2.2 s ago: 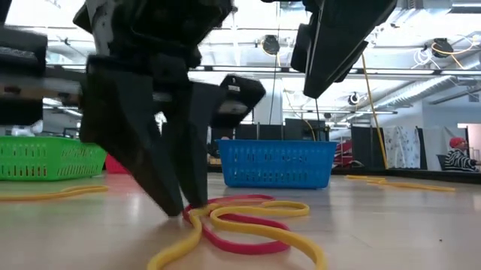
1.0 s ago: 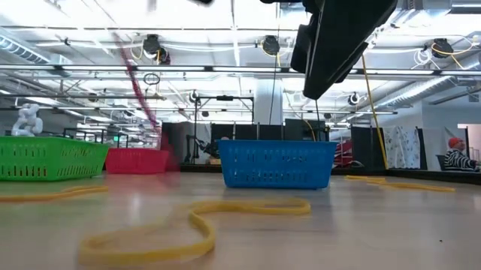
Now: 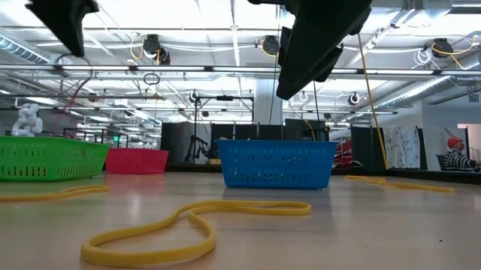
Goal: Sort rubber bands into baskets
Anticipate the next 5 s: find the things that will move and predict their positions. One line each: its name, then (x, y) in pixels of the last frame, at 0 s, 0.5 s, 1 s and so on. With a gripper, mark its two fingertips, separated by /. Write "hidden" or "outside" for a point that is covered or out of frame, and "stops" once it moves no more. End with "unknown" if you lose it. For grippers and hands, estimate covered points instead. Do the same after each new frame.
robot's left gripper: (80, 57)/(80, 57) (69, 79)/(69, 79) (66, 87)/(65, 88) (78, 86)/(74, 88) (161, 56)/(158, 56) (168, 57)/(167, 56) (174, 52)/(172, 52) (175, 52)/(173, 51) (176, 42)/(174, 42) (175, 43)/(171, 43) (202, 58)/(200, 55)
robot's right gripper: (287, 87)/(284, 98) (280, 82)/(278, 93) (276, 78)/(274, 90) (272, 78)/(270, 90) (237, 60)/(238, 66) (233, 98)/(238, 101) (249, 151)/(254, 154) (251, 170)/(256, 171) (261, 181)/(262, 181) (243, 120)/(243, 120) (224, 78)/(224, 78)

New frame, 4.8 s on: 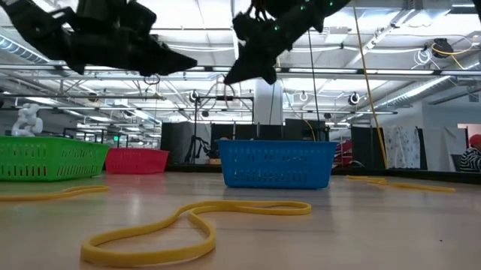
yellow rubber band: (219, 91) (215, 83) (214, 84) (216, 85) (212, 89) (186, 111) (153, 141) hidden hidden hidden hidden
robot's left gripper: (196, 63)/(194, 62) (208, 64)/(205, 58) (217, 81)/(212, 68) (226, 83)/(223, 76) (225, 82)/(225, 82) (192, 103)/(192, 103) (155, 136)/(155, 136) (150, 147)/(151, 147) (142, 147)/(146, 150) (158, 119)/(162, 115) (157, 75)/(151, 62)
robot's right gripper: (228, 84)/(228, 84) (220, 72)/(220, 72) (220, 72)/(220, 72) (219, 71)/(219, 71) (222, 74)/(222, 74) (257, 101)/(258, 101) (276, 110)/(277, 110) (290, 89)/(290, 89) stops

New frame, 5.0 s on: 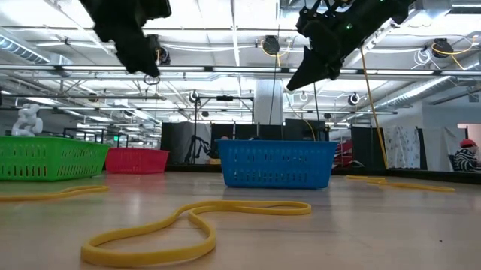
yellow rubber band: (53, 194) (53, 194) (53, 194) (53, 194) (53, 194) (51, 179) (82, 164) (112, 149) (143, 133) hidden hidden
robot's left gripper: (157, 75)/(151, 62) (111, 101)/(101, 87) (37, 157)/(6, 150) (48, 199)/(20, 204) (37, 207)/(17, 213) (31, 174)/(31, 175) (143, 51)/(143, 51) (145, 79)/(145, 79) (143, 123)/(143, 123) (136, 133)/(139, 135) (138, 121)/(142, 123)
robot's right gripper: (289, 88)/(289, 88) (281, 79)/(281, 79) (275, 71)/(276, 72) (278, 73)/(279, 74) (278, 71)/(279, 71) (278, 70)/(278, 71) (278, 70)/(278, 71) (276, 69)/(276, 70) (283, 82)/(283, 82) (299, 99)/(299, 99) (311, 109)/(311, 109)

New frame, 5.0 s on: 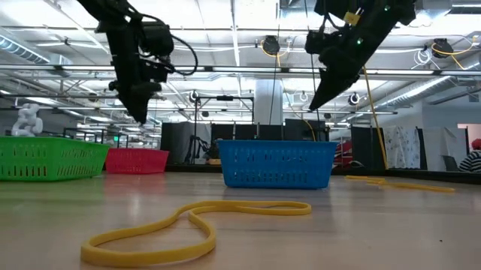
yellow rubber band: (412, 186) (412, 186) (412, 186) (412, 186) (412, 186) (403, 172) (338, 115) (277, 75) (250, 65) (246, 62) (243, 60)
robot's left gripper: (138, 121)/(142, 123) (173, 94)/(176, 92) (192, 72)/(188, 67) (192, 70)/(189, 66) (192, 71)/(189, 66) (192, 70)/(188, 66) (201, 57)/(196, 50) (232, 60)/(229, 50) (253, 60)/(250, 50) (255, 60)/(253, 50) (254, 55)/(254, 53)
robot's right gripper: (311, 109)/(311, 109) (342, 132)/(343, 132) (372, 151)/(373, 152) (371, 168)/(377, 169) (380, 187)/(395, 187) (391, 178)/(391, 178) (322, 104)/(322, 104) (268, 32)/(268, 32) (251, 42)/(251, 42) (244, 32)/(244, 32) (245, 36)/(245, 37)

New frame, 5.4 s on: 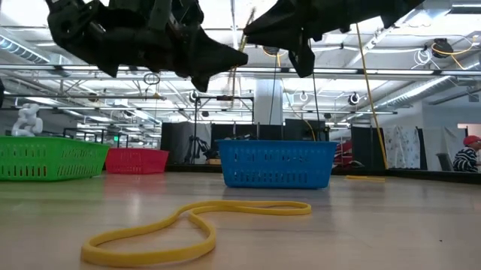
yellow rubber band: (240, 58) (189, 88) (156, 124) hidden hidden hidden hidden hidden hidden hidden hidden
robot's left gripper: (247, 57)/(247, 57) (189, 83)/(189, 83) (160, 119)/(160, 119) (143, 145)/(143, 145) (140, 145)/(144, 147) (156, 123)/(160, 124) (193, 39)/(184, 24) (187, 86)/(158, 71) (247, 141)/(215, 150) (254, 149)/(246, 145) (230, 194)/(223, 201)
robot's right gripper: (245, 34)/(246, 39) (252, 47)/(255, 60) (253, 50)/(256, 63) (257, 58)/(259, 69) (260, 65)/(263, 76) (260, 65)/(262, 76) (260, 62)/(262, 74) (280, 43)/(281, 62) outside outside outside

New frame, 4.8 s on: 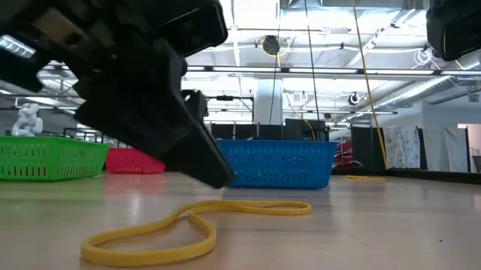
yellow rubber band: (195, 232) (195, 232) (190, 192) (180, 35) (152, 63) (152, 111) hidden hidden hidden hidden hidden
robot's left gripper: (230, 181)/(222, 182) (232, 220)/(226, 232) (216, 183)/(215, 183) (191, 3)/(191, 3) (167, 47)/(167, 47) (148, 107)/(148, 107) (147, 117)/(147, 117) (141, 135)/(141, 135) (139, 136)/(142, 137) (141, 124)/(146, 126) (175, 82)/(180, 82)
robot's right gripper: outside outside outside (397, 95)/(401, 110) (338, 75)/(342, 83) (331, 80)/(334, 81) (322, 112)/(328, 107) (317, 137)/(321, 133) (333, 149)/(339, 147) (350, 157)/(355, 154) (350, 158)/(357, 156)

